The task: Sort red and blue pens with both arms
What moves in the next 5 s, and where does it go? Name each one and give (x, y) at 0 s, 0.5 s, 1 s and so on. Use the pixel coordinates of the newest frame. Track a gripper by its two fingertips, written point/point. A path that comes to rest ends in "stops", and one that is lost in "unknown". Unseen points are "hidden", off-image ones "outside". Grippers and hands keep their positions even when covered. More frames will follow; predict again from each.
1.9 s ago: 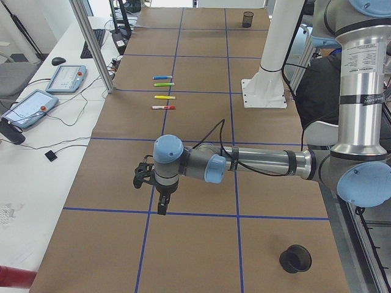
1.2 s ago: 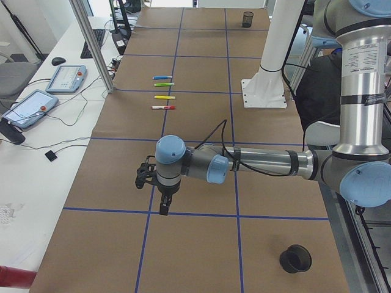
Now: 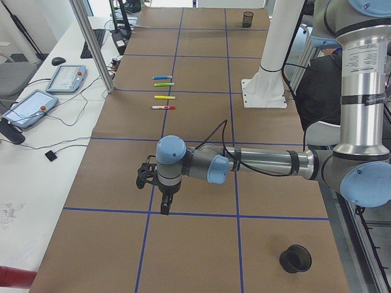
robot's left gripper: (166, 212)/(171, 191) (154, 196)/(161, 177) (139, 158)/(149, 142) (149, 127)/(157, 115) (159, 104)/(163, 93) (163, 103)/(166, 93) (166, 109)/(169, 100) (169, 111)/(171, 103) (169, 111)/(171, 106) (169, 111)/(171, 107) (167, 106)/(168, 104)
robot's right gripper: (195, 8)/(197, 4) (192, 7)/(193, 3) (187, 11)/(186, 7) (185, 15)/(184, 11) (184, 23)/(182, 18) (184, 26)/(182, 21) (183, 29)/(181, 24) stops

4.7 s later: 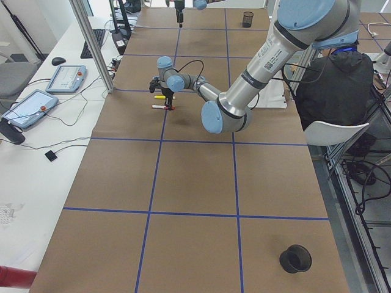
white pen with red cap: (163, 107) (151, 108) (139, 108) (132, 110) (127, 111) (126, 112) (126, 111) (126, 111) (126, 111) (126, 111) (122, 122)
blue pen: hidden hidden hidden hidden hidden hidden hidden hidden hidden (156, 71) (158, 58)
robot's left gripper: (170, 110)/(170, 108) (163, 107)/(163, 105) (147, 111)/(147, 108) (137, 114)/(137, 112) (135, 115)/(135, 112) (135, 115)/(135, 113) (135, 115)/(135, 112) (135, 114)/(135, 112) (135, 114)/(135, 112) (135, 114)/(135, 111) (134, 123)/(134, 120)
robot's right gripper: (181, 30)/(179, 25) (178, 31)/(176, 27) (171, 46)/(170, 41) (166, 66)/(167, 59) (166, 75)/(167, 68) (167, 78)/(168, 72) (168, 80)/(169, 75) (170, 81)/(170, 77) (170, 81)/(171, 79) (166, 77)/(166, 75) (165, 59)/(165, 58)

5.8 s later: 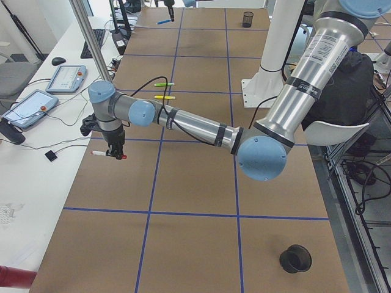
white pen with red cap: (109, 154) (139, 187) (171, 215) (209, 237) (237, 232) (266, 228) (285, 225) hidden hidden hidden hidden
blue pen: (165, 21) (180, 14) (194, 7) (206, 2) hidden hidden hidden (239, 1) (242, 1) (244, 2) (247, 2)
robot's left gripper: (119, 158)/(121, 155) (144, 195)/(145, 192) (184, 223)/(185, 219) (225, 241)/(225, 236) (257, 230)/(255, 226) (286, 228)/(283, 223) (300, 220)/(297, 215) (306, 216)/(303, 212) (316, 219)/(312, 216) stops
robot's right gripper: (173, 25)/(173, 23) (185, 13)/(185, 12) (203, 8)/(203, 6) (214, 3)/(214, 2) outside outside outside outside outside outside (251, 1)/outside

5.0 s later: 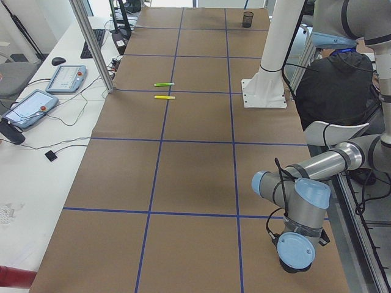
white pen with red cap: hidden hidden hidden hidden hidden hidden hidden (318, 240) (318, 244) (318, 250) (318, 256)
blue pen: (247, 2) (248, 7) (250, 12) (250, 16) stops
robot's left gripper: (313, 221)/(310, 218) (313, 222)/(309, 218) (313, 223)/(310, 219) (313, 223)/(310, 220) (315, 224)/(311, 220) (326, 225)/(322, 221) (328, 227)/(324, 224) (324, 232)/(320, 228) (324, 236)/(320, 232) (323, 246)/(319, 242) (325, 250)/(321, 246)
robot's right gripper: (251, 1)/outside (253, 3)/(254, 2) (253, 4)/(254, 3) (252, 5)/(254, 3) (245, 5)/(251, 2) (236, 4)/(241, 1) (225, 1)/outside (220, 0)/outside outside stops

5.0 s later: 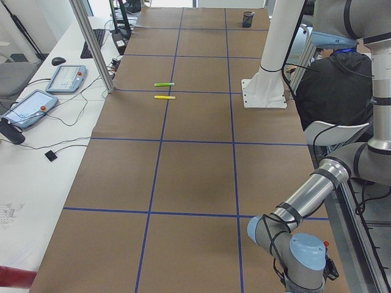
white pen with red cap: (318, 256) (311, 256) (304, 255) (298, 255) stops
robot's left gripper: (325, 250)/(321, 246) (327, 263)/(307, 243) (278, 270)/(260, 242) (207, 236)/(204, 207) (161, 223)/(167, 197) (142, 198)/(150, 178) (145, 193)/(151, 173) (162, 200)/(164, 179) (170, 201)/(172, 179) (170, 207)/(174, 186) (171, 211)/(174, 190)
robot's right gripper: outside outside outside outside (187, 3)/outside (183, 5)/outside (181, 7)/(181, 3) (181, 9)/(183, 6) (187, 11)/(188, 7) stops

